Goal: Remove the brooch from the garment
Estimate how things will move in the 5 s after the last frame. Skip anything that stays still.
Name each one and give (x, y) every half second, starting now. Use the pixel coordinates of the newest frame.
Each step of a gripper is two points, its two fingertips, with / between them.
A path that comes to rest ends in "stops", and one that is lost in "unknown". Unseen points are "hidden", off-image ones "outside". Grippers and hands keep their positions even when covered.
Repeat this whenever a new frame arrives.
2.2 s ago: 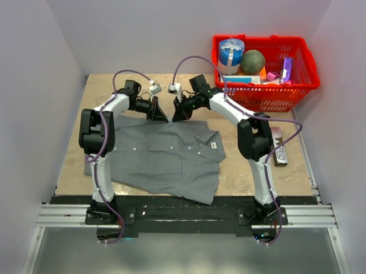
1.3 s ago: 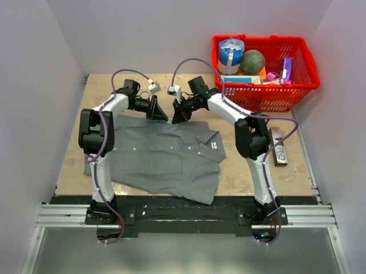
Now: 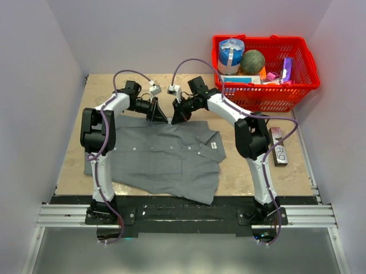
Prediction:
robot's right gripper: (172, 123)/(172, 123) (171, 123)/(173, 121) (171, 123)/(173, 120) (171, 123)/(173, 120) (170, 123)/(172, 120) (169, 124)/(170, 122) (171, 122)/(172, 121) (171, 121)/(171, 121) (170, 123)/(176, 119) (177, 118)/(181, 113) (173, 112)/(175, 109)

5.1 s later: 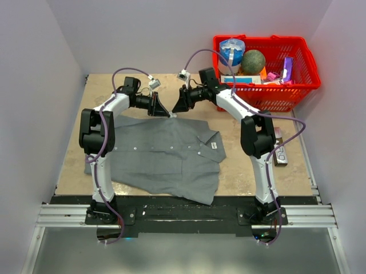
robot's left gripper: (170, 115)/(170, 115) (170, 114)/(170, 114) (170, 113)/(170, 113) (169, 112)/(169, 112) (170, 112)/(170, 112) (170, 115)/(170, 115) (170, 118)/(170, 118) (171, 117)/(171, 117) (175, 115)/(175, 115) (172, 113)/(172, 113) (172, 123)/(172, 123)
robot's right gripper: (172, 112)/(174, 110) (173, 117)/(174, 116) (172, 116)/(173, 115) (172, 115)/(172, 115) (172, 115)/(172, 115) (172, 118)/(172, 117) (173, 119)/(173, 119) (172, 120)/(175, 118) (185, 107)/(190, 100) (185, 118)/(187, 112) (186, 121)/(189, 116)

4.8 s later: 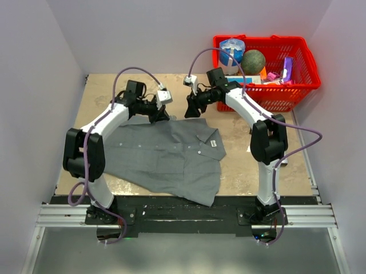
small round silver brooch: (173, 119) hidden hidden hidden hidden hidden (145, 95) (142, 97) (151, 102) (157, 111) (160, 111)
grey button-up shirt: (163, 155) (162, 155) (161, 155) (159, 156) (157, 158) (158, 157) (157, 155) (160, 144) (160, 141) stops
robot's left gripper: (170, 118)/(170, 118) (170, 123)/(170, 124) (173, 122)/(173, 122) (170, 120)/(170, 120) (166, 105)/(166, 105) (160, 87)/(160, 87) (142, 98)/(142, 98) (133, 98)/(133, 98) (149, 104)/(149, 104) (154, 112)/(154, 112) (156, 112)/(156, 112)
robot's right gripper: (185, 117)/(187, 111) (189, 131)/(192, 127) (190, 135)/(193, 132) (189, 137)/(191, 135) (189, 139)/(191, 137) (190, 136)/(192, 133) (191, 130)/(194, 127) (186, 113)/(190, 109) (185, 135)/(189, 131) (180, 122)/(184, 113) (181, 114)/(184, 101)

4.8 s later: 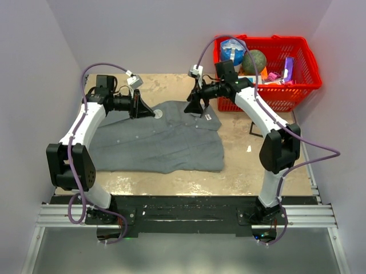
small round silver brooch: (158, 114) (163, 108) (168, 103) (170, 99) (170, 98) (170, 97) (170, 97) (170, 97) (171, 99) stops
robot's left gripper: (155, 114)/(155, 114) (159, 106)/(159, 106) (165, 103)/(165, 103) (168, 100)/(168, 100) (168, 98)/(168, 98) (169, 98)/(169, 98) (169, 97)/(169, 98) (168, 97)/(168, 97) (171, 100)/(171, 100) stops
robot's right gripper: (184, 112)/(187, 101) (178, 107)/(180, 95) (173, 102)/(174, 93) (171, 101)/(172, 94) (171, 100)/(172, 95) (170, 100)/(171, 96) (170, 99)/(171, 96) (171, 100)/(171, 98) (172, 101)/(173, 99) (172, 101)/(173, 100) (175, 101)/(176, 100)

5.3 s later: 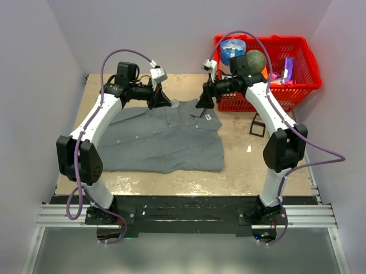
small round silver brooch: (174, 103) (175, 105) (176, 106) (175, 105) (174, 105) (174, 106) (174, 106) (176, 105) (190, 104) hidden hidden
grey button-up shirt: (159, 139) (159, 139) (159, 139) (159, 139) (159, 139) (159, 139) (159, 139) (159, 139) (159, 139) (159, 137) (162, 126)
robot's left gripper: (171, 103)/(171, 103) (172, 105)/(173, 105) (174, 107)/(174, 107) (173, 106)/(173, 106) (173, 106)/(173, 106) (173, 106)/(173, 107) (172, 106)/(172, 106) (171, 106)/(171, 106) (151, 130)/(152, 132) (151, 135)/(151, 136) (151, 120)/(152, 121)
robot's right gripper: (195, 107)/(199, 99) (196, 115)/(197, 105) (177, 104)/(178, 98) (175, 106)/(176, 102) (175, 107)/(176, 101) (176, 107)/(177, 101) (178, 105)/(178, 100) (177, 104)/(177, 104) (196, 105)/(196, 105) (218, 112)/(218, 112) (254, 129)/(254, 129)

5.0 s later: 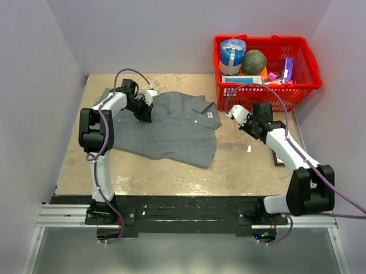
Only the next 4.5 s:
robot's left gripper: (150, 120)/(151, 121) (152, 115)/(153, 116) (153, 116)/(154, 117) (153, 116)/(154, 117) (153, 116)/(154, 117) (154, 116)/(154, 117) (154, 116)/(155, 117) (154, 118)/(155, 119) (154, 121)/(155, 122) (152, 110)/(159, 118)
robot's right gripper: (254, 130)/(254, 130) (256, 125)/(256, 125) (258, 123)/(258, 123) (259, 123)/(259, 123) (259, 124)/(260, 123) (260, 127)/(262, 123) (260, 127)/(262, 123) (260, 128)/(262, 123) (258, 128)/(261, 123) (200, 119)/(208, 103)

